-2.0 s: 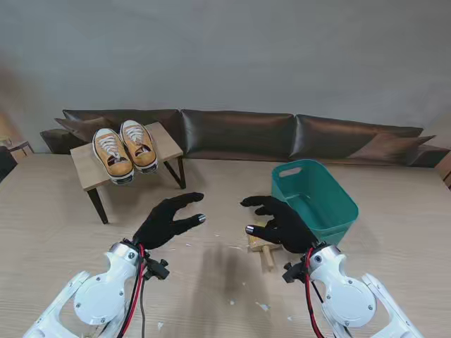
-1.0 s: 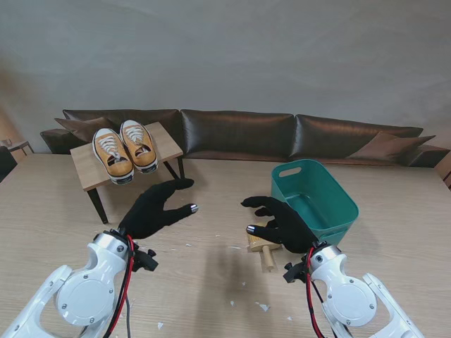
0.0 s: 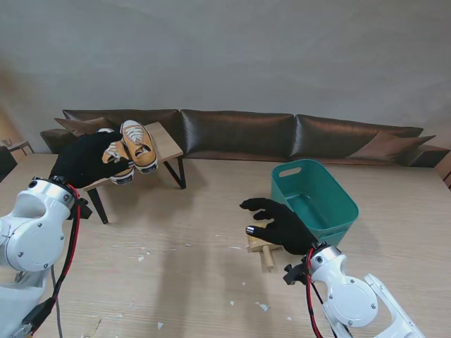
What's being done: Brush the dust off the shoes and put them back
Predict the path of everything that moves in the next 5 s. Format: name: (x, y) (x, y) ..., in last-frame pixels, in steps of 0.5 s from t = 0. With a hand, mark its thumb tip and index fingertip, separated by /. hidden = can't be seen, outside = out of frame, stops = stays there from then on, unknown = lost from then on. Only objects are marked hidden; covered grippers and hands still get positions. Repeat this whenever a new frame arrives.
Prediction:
orange canvas sneaker: (113, 156) (113, 156) (113, 156) (113, 156) (113, 156) (113, 156) (113, 156) (113, 155) (112, 155) (103, 155) (99, 151)
left black-gloved robot hand: (133, 164)/(122, 136) (124, 171)/(116, 145) (122, 177)/(116, 150) (119, 180)/(111, 154) (120, 185)/(114, 160) (122, 185)/(118, 160) (126, 187)/(119, 162) (126, 187)/(121, 163) (126, 187)/(123, 163) (123, 183)/(120, 160) (118, 179)/(116, 154)
right black-gloved robot hand: (247, 230)/(240, 206) (247, 230)/(240, 206) (247, 231)/(240, 206) (244, 233)/(236, 210) (243, 234)/(234, 212) (241, 236)/(233, 214) stops

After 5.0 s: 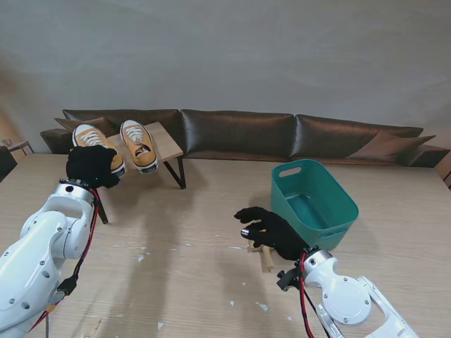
orange canvas sneaker: (99, 151) (107, 140) (139, 134) (186, 143) (204, 170) (194, 200) (180, 213) (167, 223) (162, 233) (160, 239) (160, 239)
left black-gloved robot hand: (118, 179)/(116, 154) (128, 169)/(125, 141) (156, 164)/(155, 133) (194, 173)/(197, 141) (206, 197)/(212, 166) (194, 224)/(202, 195) (176, 237)/(185, 210) (158, 250)/(167, 225) (148, 266)/(159, 244) (141, 271)/(153, 251) (141, 252)/(150, 231)

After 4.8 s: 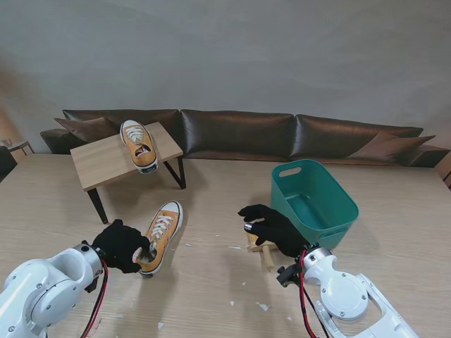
orange canvas sneaker: (139, 146) (139, 146) (139, 146) (139, 146) (139, 146) (139, 146) (139, 146) (139, 146) (140, 145) (130, 147) (124, 149)
left black-gloved robot hand: (140, 269)/(150, 248) (144, 225)/(151, 202) (147, 187)/(151, 163) (146, 173)/(149, 146) (150, 170)/(148, 146) (151, 172)/(150, 149) (153, 172)/(150, 150) (155, 171)/(151, 150) (156, 170)/(151, 151) (154, 168)/(149, 147) (154, 167)/(149, 144)

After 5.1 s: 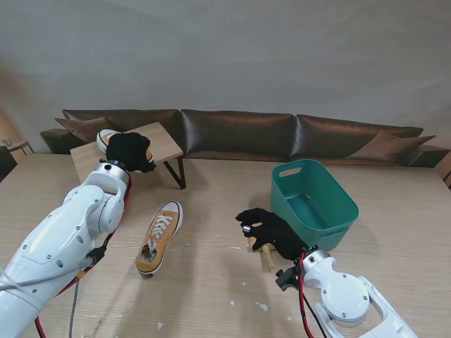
orange canvas sneaker: (125, 148) (138, 144) (166, 147) (185, 164) (204, 182) (214, 205) (216, 220) (215, 230) (211, 236) stops
left black-gloved robot hand: (155, 166)/(149, 143) (163, 163)/(159, 139) (189, 165)/(185, 140) (204, 182)/(203, 157) (219, 200)/(221, 173) (226, 222)/(229, 198) (226, 243)/(228, 219) (219, 257)/(221, 234) (205, 265)/(209, 245) (203, 252)/(204, 233) (195, 233)/(196, 214)

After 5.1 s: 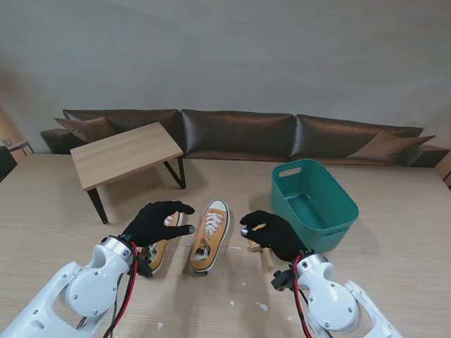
wooden brush with yellow bristles: (263, 243) (263, 243) (263, 243) (263, 243) (263, 243) (262, 242) (261, 242) (260, 242) (258, 245) (255, 251) (254, 253)
left black-gloved robot hand: (194, 230)/(194, 211) (185, 234)/(184, 217) (180, 235)/(179, 219) (184, 236)/(183, 221) (185, 236)/(185, 222) (186, 236)/(185, 224) (186, 235)/(185, 224) stops
right black-gloved robot hand: (242, 232)/(240, 223) (248, 253)/(259, 240) (254, 264)/(270, 250) (255, 264)/(269, 249) (259, 265)/(270, 249) (261, 264)/(269, 249) (262, 263)/(269, 248) (263, 262)/(269, 247) (261, 264)/(267, 249) (258, 268)/(264, 253) (256, 269)/(262, 253)

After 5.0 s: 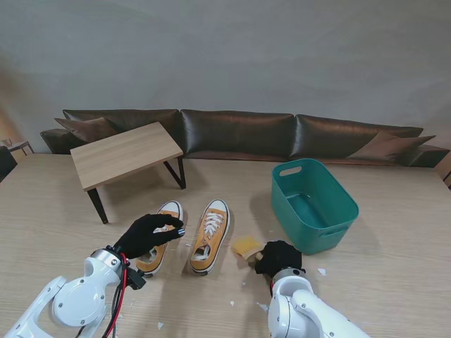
wooden brush with yellow bristles: (254, 253) (251, 256) (249, 256) (247, 254) (246, 246) (234, 216) (225, 202) (220, 208) (220, 218) (224, 221) (224, 204)
right black-gloved robot hand: (256, 269)/(262, 254) (254, 272)/(260, 258) (254, 270)/(259, 256) (252, 263)/(259, 252) (251, 255)/(259, 246) (240, 226)/(249, 217) (229, 211)/(238, 202) (223, 215)/(230, 206) (224, 224)/(231, 214) (229, 228)/(236, 217) (228, 209)/(236, 200)

